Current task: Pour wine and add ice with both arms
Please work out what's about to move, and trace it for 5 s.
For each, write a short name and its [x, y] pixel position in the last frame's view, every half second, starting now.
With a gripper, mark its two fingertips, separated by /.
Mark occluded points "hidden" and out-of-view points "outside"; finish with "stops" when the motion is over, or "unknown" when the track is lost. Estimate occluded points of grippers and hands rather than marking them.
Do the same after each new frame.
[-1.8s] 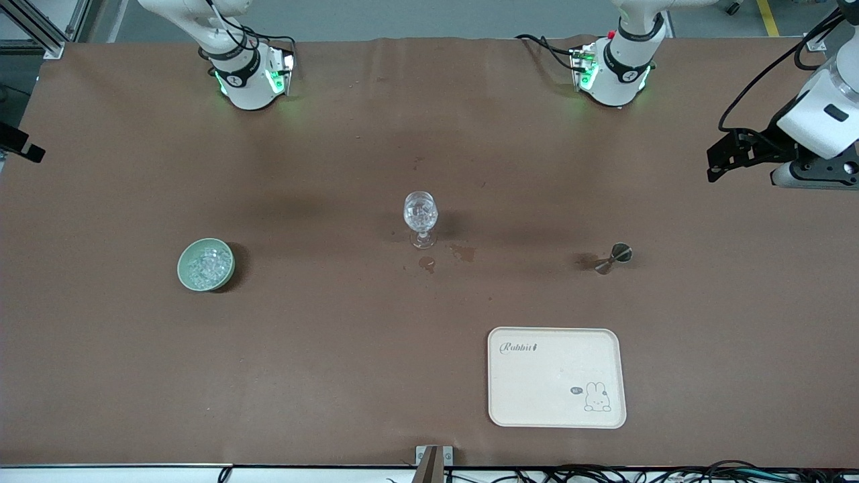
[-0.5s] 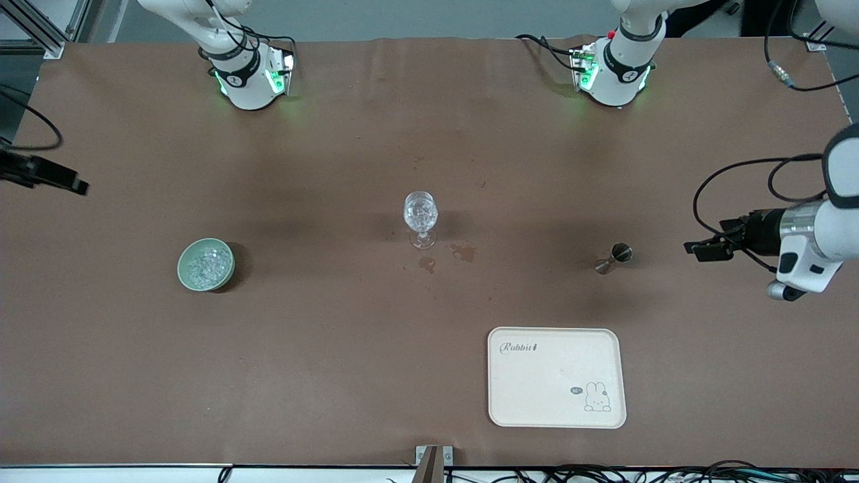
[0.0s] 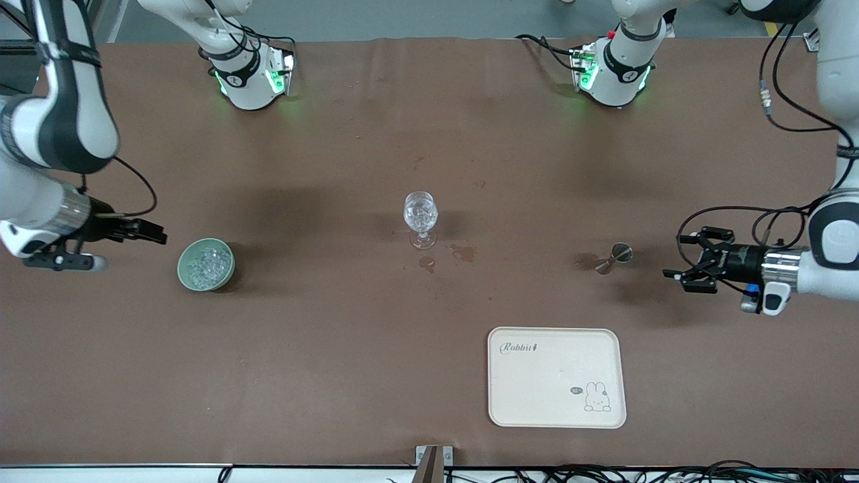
metal jigger: [613, 259] [613, 259] [613, 259] [613, 259] [612, 259] [604, 260] [564, 243] [516, 222] [477, 209] [438, 196] [442, 203]
robot's left gripper: [664, 272]/[676, 240] [626, 276]/[634, 246] [612, 271]/[619, 244] [607, 268]/[613, 247] [605, 265]/[609, 250] [596, 263]/[598, 256] [566, 248]/[570, 240] [512, 232]/[517, 223] [455, 210]/[458, 201] [449, 205]/[452, 196] [454, 214]/[456, 205]
robot's right gripper: [124, 238]/[164, 240] [174, 253]/[210, 253] [190, 258]/[214, 257] [196, 257]/[216, 256] [199, 257]/[216, 256] [201, 257]/[216, 256] [204, 255]/[212, 255] [170, 260]/[179, 260] [71, 234]/[83, 236] [21, 183]/[34, 184] [39, 170]/[52, 172]

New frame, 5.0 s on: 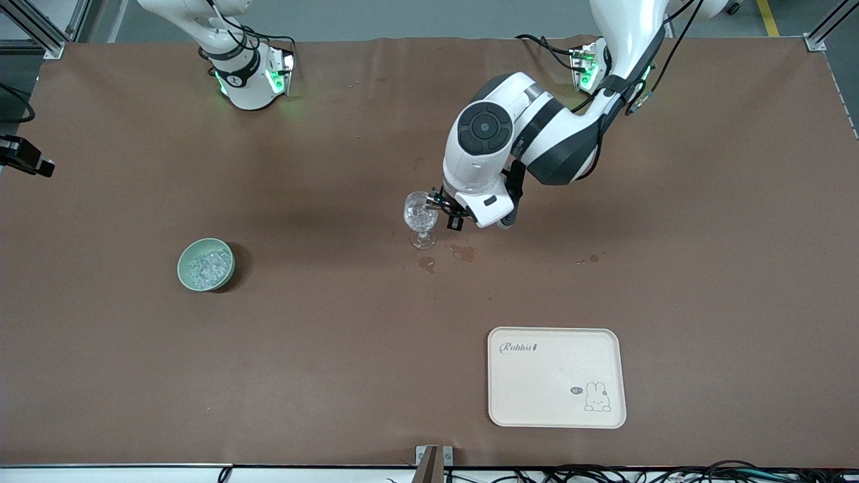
metal jigger: [442, 203] [446, 206] [448, 208] [450, 207] [453, 208] [487, 236] [531, 272] [587, 322] [593, 334] [595, 348] [594, 352]
robot's left gripper: [454, 214]/[456, 205] [448, 215]/[451, 206] [443, 214]/[447, 206] [444, 211]/[448, 204] [444, 212]/[450, 205] [468, 229]/[471, 220] [554, 291]/[554, 280] [583, 333]/[583, 323] [590, 344]/[589, 335] [588, 359]/[585, 351] [586, 362]/[582, 352]
robot's right gripper: [39, 170]/[51, 172] [43, 170]/[56, 172] [49, 170]/[61, 172] [49, 170]/[61, 172] [49, 170]/[61, 172] [74, 171]/[86, 173] [184, 167]/[196, 170] [333, 176]/[344, 180] [397, 196]/[406, 200] [410, 202]/[419, 206] [412, 201]/[421, 204]

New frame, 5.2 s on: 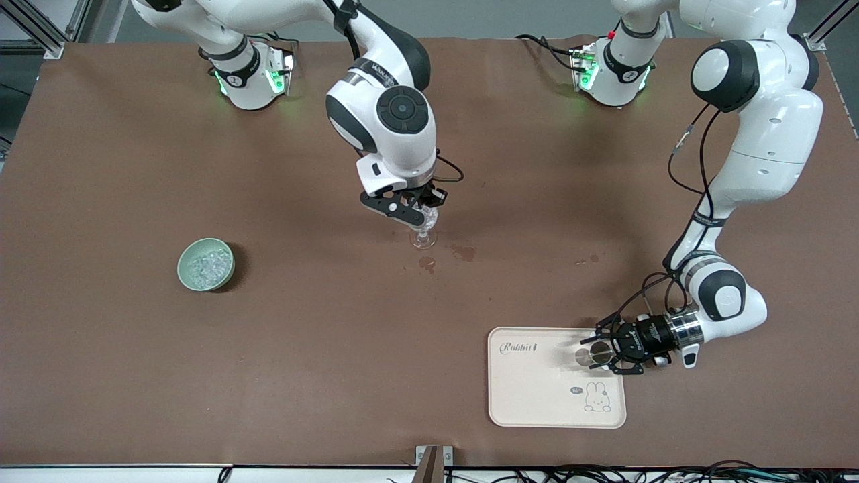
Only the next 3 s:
robot's left gripper: [590, 368]/[582, 346] [656, 369]/[648, 331] [718, 323]/[741, 295] [767, 259]/[818, 248] [742, 187]/[798, 181] [700, 170]/[754, 169] [698, 166]/[754, 166]
robot's right gripper: [411, 200]/[420, 204] [409, 199]/[423, 204] [396, 195]/[430, 209] [263, 182]/[306, 206] [79, 158]/[133, 179] [17, 170]/[71, 181] [19, 172]/[73, 181]

